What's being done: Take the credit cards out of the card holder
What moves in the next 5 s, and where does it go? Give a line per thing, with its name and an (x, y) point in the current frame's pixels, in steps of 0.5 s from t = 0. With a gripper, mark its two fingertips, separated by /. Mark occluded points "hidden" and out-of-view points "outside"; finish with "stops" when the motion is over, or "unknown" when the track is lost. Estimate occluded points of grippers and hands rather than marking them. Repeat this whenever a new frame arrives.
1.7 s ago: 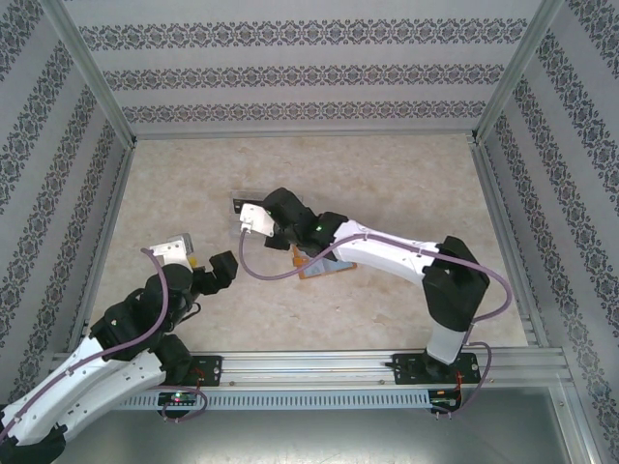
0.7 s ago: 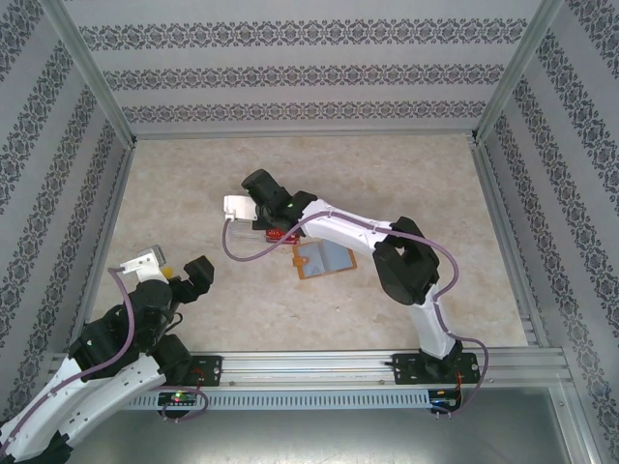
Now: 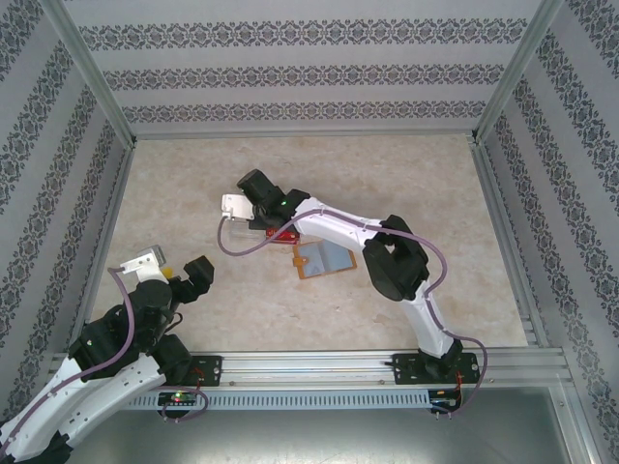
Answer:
robot's left gripper: (171, 264)/(202, 252) (172, 264)/(202, 252) (187, 261)/(220, 252) (237, 260)/(263, 255) (278, 267)/(294, 265) (298, 266)/(312, 264) stops
robot's right gripper: (250, 207)/(251, 201) (255, 202)/(258, 190) (277, 184)/(287, 175) (327, 228)/(328, 227) (352, 251)/(353, 251) (354, 255)/(355, 255) stops

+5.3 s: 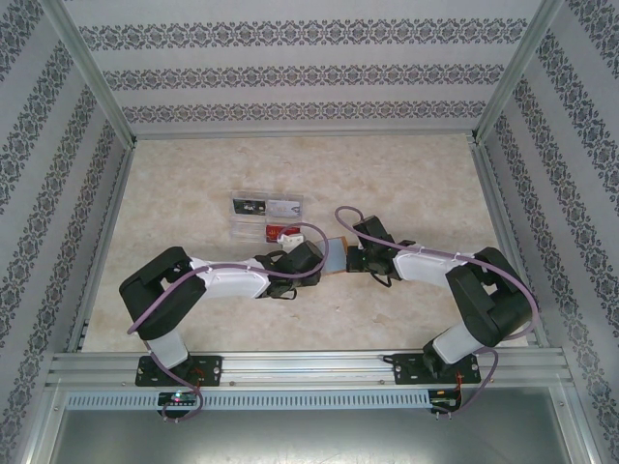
robot's left gripper: (302, 266)/(317, 264) (309, 265)/(326, 265) (315, 257)/(337, 258) (322, 252)/(343, 252) (302, 264)/(310, 264) stops
robot's right gripper: (351, 257)/(351, 257) (350, 257)/(351, 257) (350, 257)/(351, 257) (351, 256)/(352, 256) (345, 249)/(348, 249) (319, 253)/(320, 252) (317, 261)/(320, 261) (315, 261)/(319, 261) (319, 259)/(320, 259) (324, 254)/(327, 255) (320, 256)/(324, 257)

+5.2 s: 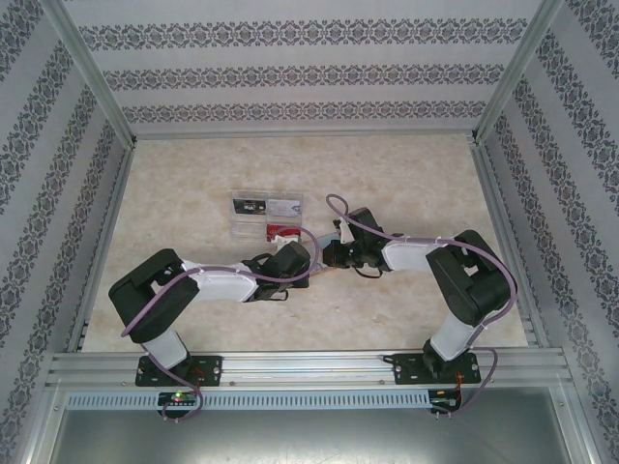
white credit card: (320, 254) (327, 251) (330, 237) (311, 224) hidden hidden hidden hidden (283, 208) stops
robot's left gripper: (304, 265)/(305, 265) (302, 265)/(302, 265) (293, 257)/(303, 256) (222, 252)/(254, 244) (195, 267)/(226, 258) (194, 269)/(225, 260) (193, 269)/(225, 261) (193, 270)/(225, 261) (193, 270)/(225, 261) (195, 270)/(228, 262) (192, 261)/(229, 253)
robot's right gripper: (322, 256)/(322, 256) (335, 249)/(336, 249) (349, 234)/(349, 234) (311, 216)/(312, 216) (280, 213)/(280, 213) (288, 208)/(288, 207) (288, 208)/(288, 207) (289, 208)/(291, 199) (290, 198)/(293, 189) (298, 194)/(306, 183) (348, 212)/(383, 198)

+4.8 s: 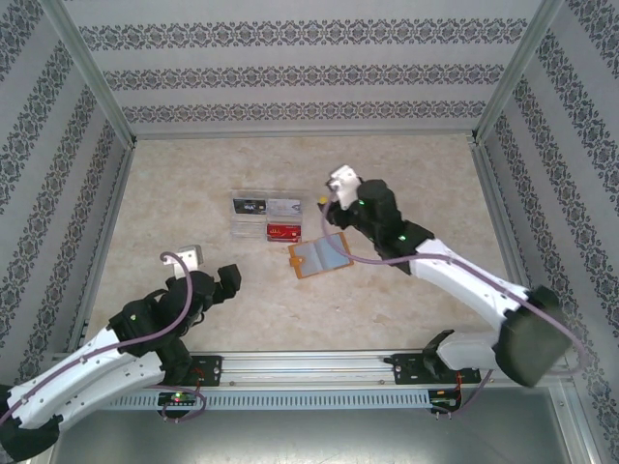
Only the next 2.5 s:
robot's left gripper: (197, 269)/(232, 262) (181, 252)/(219, 241) (158, 233)/(194, 221) (161, 220)/(195, 212) (174, 218)/(207, 213) (174, 215)/(208, 210)
robot's right gripper: (322, 195)/(342, 182) (375, 217)/(412, 211) (399, 218)/(435, 218) (401, 210)/(435, 211) (397, 205)/(430, 204) (398, 208)/(430, 206)

